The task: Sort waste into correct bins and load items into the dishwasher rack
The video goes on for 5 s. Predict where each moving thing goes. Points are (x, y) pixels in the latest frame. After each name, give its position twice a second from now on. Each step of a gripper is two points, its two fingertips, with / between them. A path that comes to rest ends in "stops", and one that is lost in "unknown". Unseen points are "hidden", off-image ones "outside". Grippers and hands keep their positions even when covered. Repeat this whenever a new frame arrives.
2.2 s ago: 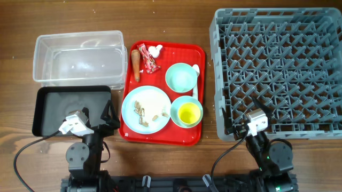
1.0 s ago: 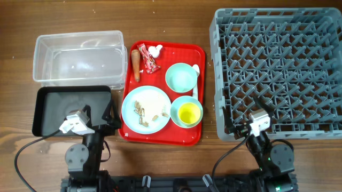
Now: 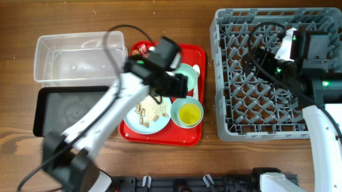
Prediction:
yellow cup: (189, 113) (188, 108) (182, 79) (178, 53) (202, 66) (236, 89) (237, 104) (238, 108) stops
green bowl: (181, 78) (181, 78) (181, 78) (181, 78) (181, 78) (181, 78) (181, 78) (182, 78) (207, 59) (312, 58) (313, 60)
robot's left gripper: (167, 90)/(185, 92) (177, 109)/(177, 109) (162, 58)/(162, 58) (172, 60)/(172, 60) (163, 58)/(169, 51) (138, 61)/(152, 49) (124, 68)/(142, 55) (24, 100)/(42, 69) stops
robot's right gripper: (244, 59)/(271, 70) (248, 63)/(274, 75) (223, 45)/(238, 40) (187, 64)/(192, 47) (198, 61)/(206, 52) (243, 99)/(261, 103) (230, 73)/(248, 76) (191, 79)/(202, 78) (221, 59)/(221, 59) outside (313, 52)/(319, 52)

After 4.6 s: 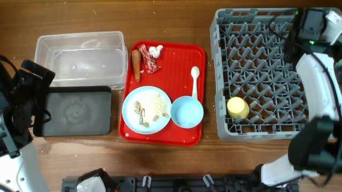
green bowl: (339, 64) (306, 59) (295, 57) stops
light blue bowl: (186, 112) (186, 112) (184, 109) (182, 105) hidden hidden (259, 53) (259, 53) (259, 53) hidden (259, 53)
white plastic spoon: (195, 84) (195, 84) hidden hidden (195, 84) (195, 84) (195, 84) (194, 84) (209, 72) (228, 56) (222, 61)
light blue plate: (146, 110) (146, 110) (143, 108) (138, 106) stops
rice and peanut scraps: (150, 109) (150, 109) (147, 108) (143, 107) stops
robot's right gripper: outside (292, 47)/(302, 46) (189, 87)/(203, 81) (198, 85)/(198, 85) (327, 41)/(327, 41) (250, 45)/(264, 40) (185, 90)/(197, 85) (192, 91)/(193, 91) (208, 64)/(210, 64) (219, 55)/(238, 54) (255, 77)/(294, 72)

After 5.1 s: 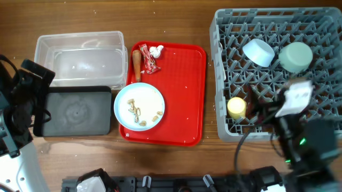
light blue plate: (139, 107) (139, 107) (139, 107) (139, 107) (139, 107) (141, 103) (143, 97) (138, 100) (122, 101) (102, 103) (85, 103)
rice and peanut scraps: (144, 107) (144, 107) (144, 107) (144, 107) (144, 107) (145, 105) (146, 101) (138, 104) (123, 106) (99, 110) (80, 116)
robot's left gripper: (23, 100)/(42, 69) (23, 100)/(42, 69) (35, 95)/(52, 64) (138, 94)/(151, 92) (156, 96)/(162, 96) (161, 94)/(162, 94) (167, 96)/(167, 96) (159, 100)/(159, 100) (152, 99)/(153, 99) (123, 88)/(123, 88) (89, 89)/(89, 89)
robot's right gripper: (249, 83)/(285, 76) (231, 103)/(260, 96) stops

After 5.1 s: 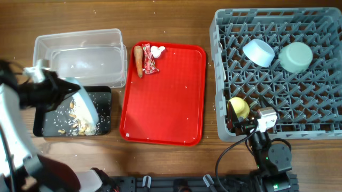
light blue plate: (82, 102) (85, 96) (138, 60) (207, 52) (164, 83) (163, 85) (160, 86) (207, 35) (235, 41) (240, 45) (245, 44)
robot's left gripper: (79, 88)/(79, 88) (62, 102)/(62, 102) (148, 49)/(148, 49) (223, 38)/(223, 37) (236, 34)/(237, 32) (174, 82)/(187, 84) (179, 97)/(180, 97) (225, 23)/(225, 23) (246, 35)/(246, 35) (204, 39)/(227, 31) (151, 53)/(167, 54)

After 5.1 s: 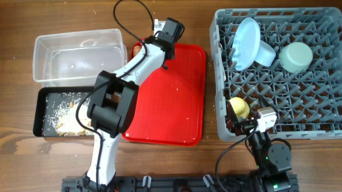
red candy wrapper: hidden (147, 54) (147, 55) (149, 57) hidden (85, 66) stops
crumpled white tissue: hidden hidden (139, 43) (171, 56) (173, 58) (174, 59) hidden hidden (72, 70) (72, 70) hidden
carrot: (137, 61) (137, 61) (137, 61) hidden (137, 61) (137, 61) (137, 61) (137, 61) hidden (141, 61) (110, 84)
robot's left gripper: (150, 49)/(165, 49) (160, 57)/(160, 57) (103, 36)/(119, 28) (145, 51)/(160, 50) (150, 50)/(150, 50) (120, 38)/(138, 32) (175, 59)/(177, 60) (93, 45)/(105, 38) (145, 53)/(158, 53) (135, 56)/(140, 55) (107, 78)/(112, 76)

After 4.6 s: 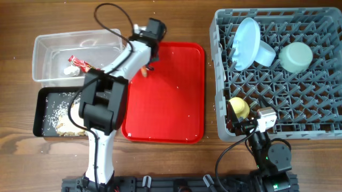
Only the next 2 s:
carrot: (143, 61) (102, 90) (77, 108) (76, 111) (76, 114)
robot's left gripper: (140, 57)/(144, 56) (92, 85)/(96, 82) (70, 114)/(86, 91) (49, 139)/(68, 111) (76, 110)/(93, 97)

